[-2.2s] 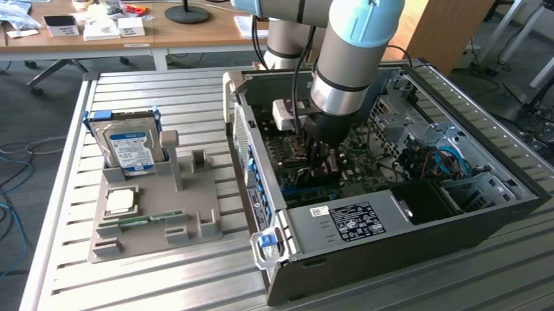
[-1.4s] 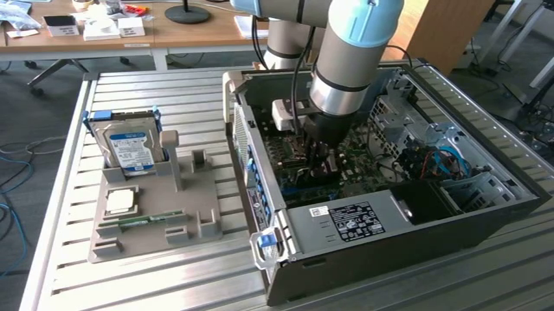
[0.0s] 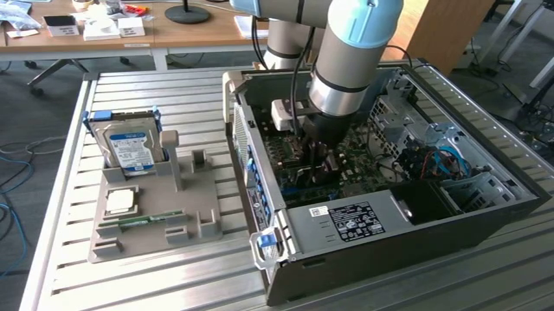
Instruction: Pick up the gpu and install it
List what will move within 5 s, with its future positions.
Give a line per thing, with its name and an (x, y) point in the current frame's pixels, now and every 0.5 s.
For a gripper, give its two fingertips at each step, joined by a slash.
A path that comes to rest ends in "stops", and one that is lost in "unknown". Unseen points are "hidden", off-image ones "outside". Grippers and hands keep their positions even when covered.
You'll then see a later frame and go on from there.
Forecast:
gripper: (307, 166)/(314, 184) (306, 163)/(315, 186) (306, 162)/(315, 184) (308, 156)/(317, 179) (309, 149)/(319, 172) (311, 142)/(321, 165) (313, 135)/(323, 159) stops

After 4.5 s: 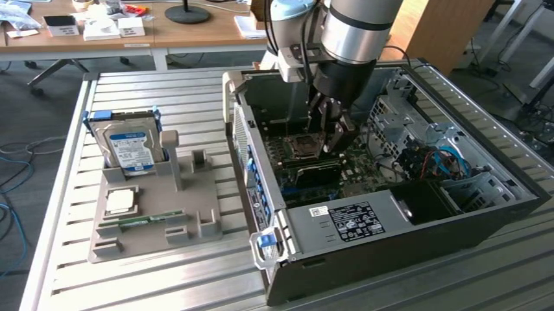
gripper: (313, 133)/(324, 156) (314, 134)/(323, 155) (315, 139)/(321, 152) (317, 144)/(319, 147) (318, 145)/(318, 146) (318, 145)/(318, 146) (318, 145)/(318, 146) (320, 146)/(320, 146) (319, 150)/(319, 150) stops

